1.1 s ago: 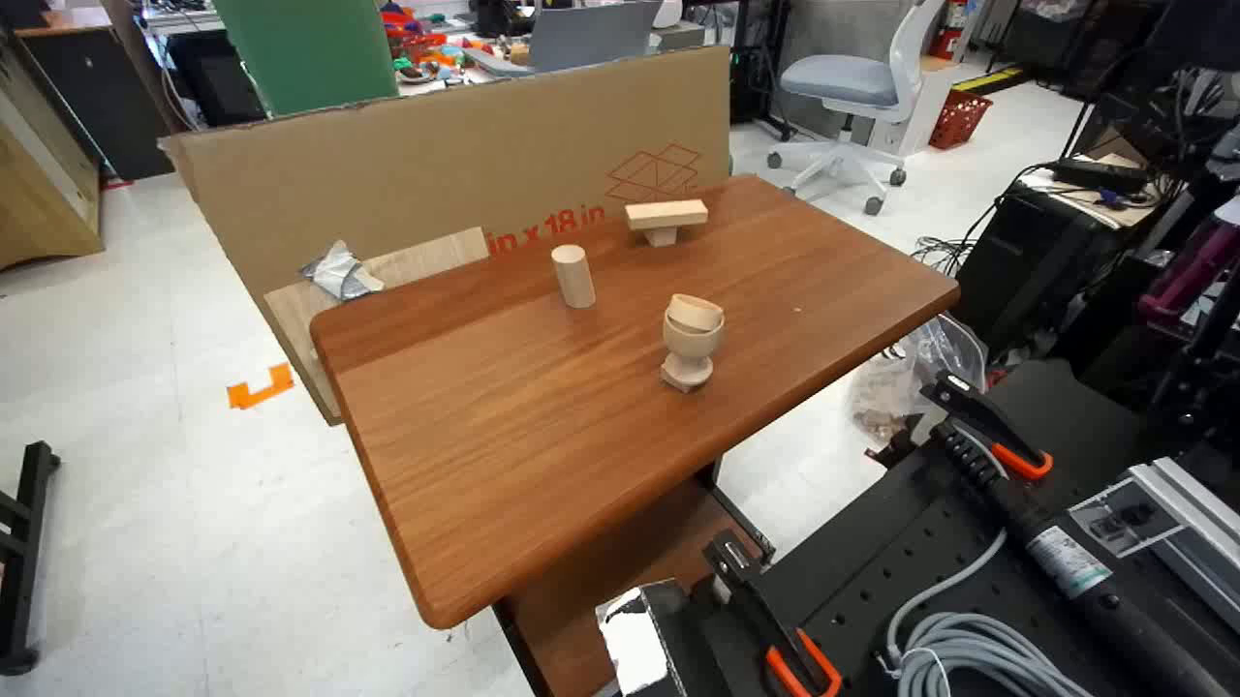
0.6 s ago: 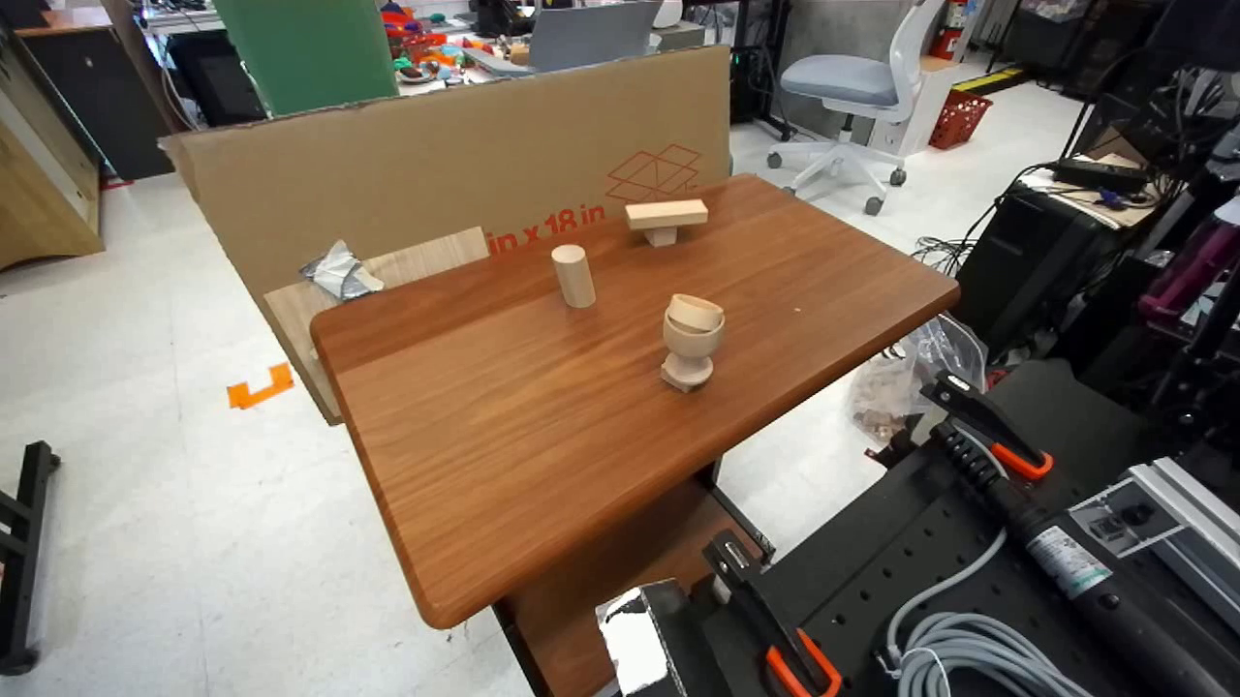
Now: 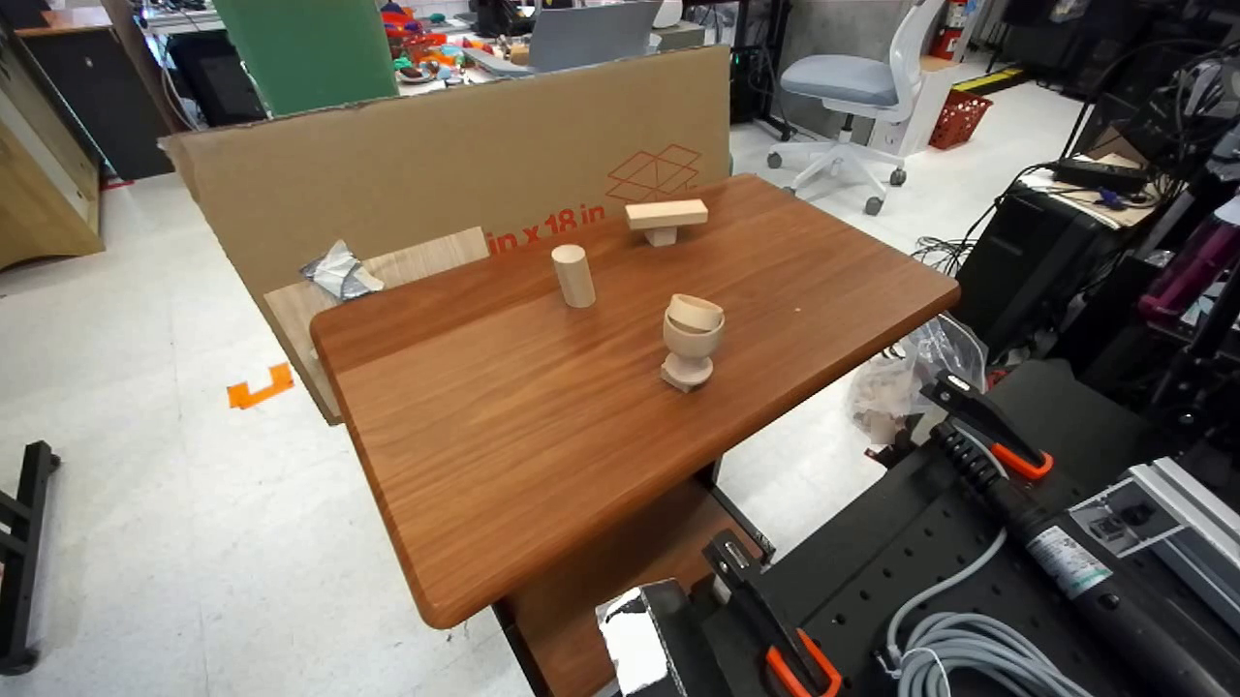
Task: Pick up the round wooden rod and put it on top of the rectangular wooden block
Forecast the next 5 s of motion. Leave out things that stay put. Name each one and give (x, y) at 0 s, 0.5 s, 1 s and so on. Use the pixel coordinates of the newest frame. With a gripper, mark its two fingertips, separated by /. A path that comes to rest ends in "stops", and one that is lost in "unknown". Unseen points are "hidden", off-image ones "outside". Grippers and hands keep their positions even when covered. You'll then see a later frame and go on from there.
round wooden rod: (573, 275) (573, 275) (573, 275) (573, 275) (573, 275) (573, 275) (573, 275) (575, 274) (576, 272) (581, 259) (598, 197)
gripper: (1095, 35)/(1027, 28) (846, 18)/(750, 34) (705, 36)/(612, 69) (624, 80)/(542, 122) (580, 117)/(505, 163) (594, 158)/(525, 206) (598, 198)/(534, 246) (604, 219)/(542, 268) (602, 245)/(559, 280) (587, 253)/(565, 272) (574, 170)/(547, 186)

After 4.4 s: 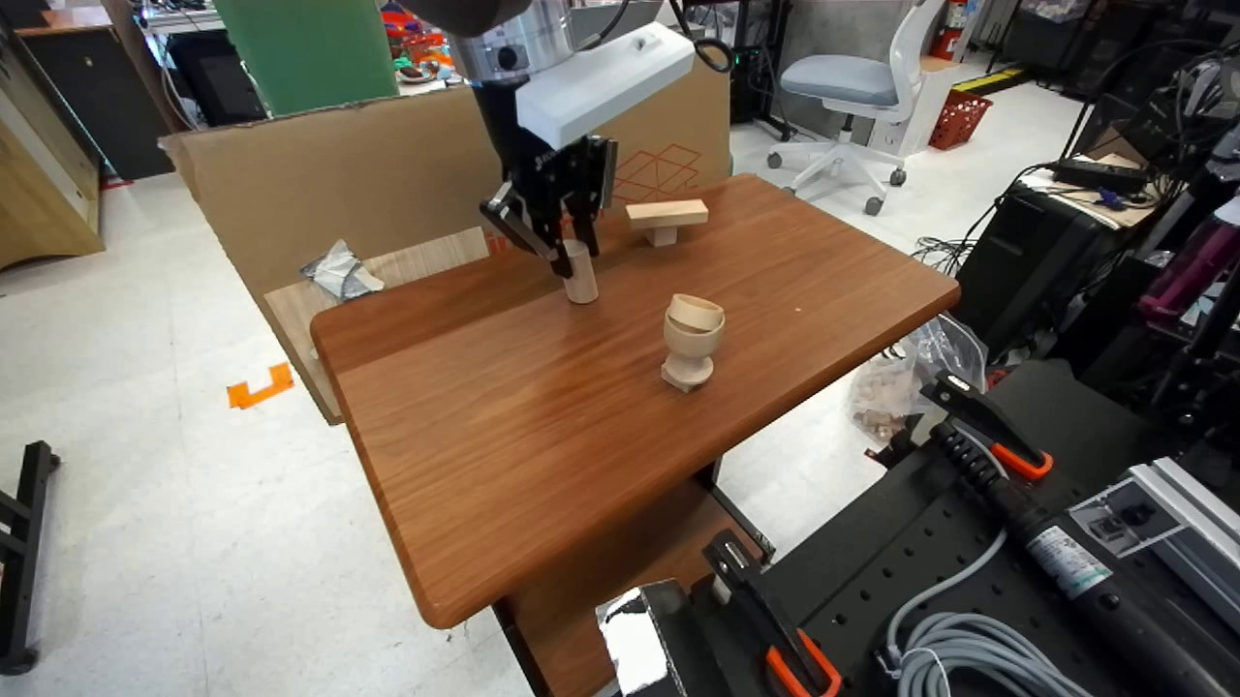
round wooden rod: (577, 271) (594, 209) (611, 147) (645, 119) (668, 140) (676, 162) (678, 172) stops
gripper: (588, 254)/(566, 272) (572, 194)/(546, 211) (612, 111)/(583, 124) (665, 102)/(636, 113) (686, 122)/(657, 133) (688, 151)/(661, 162) (694, 158)/(667, 170) (688, 160)/(662, 172) (691, 165)/(660, 180) (700, 142)/(633, 173) (710, 73)/(631, 107)

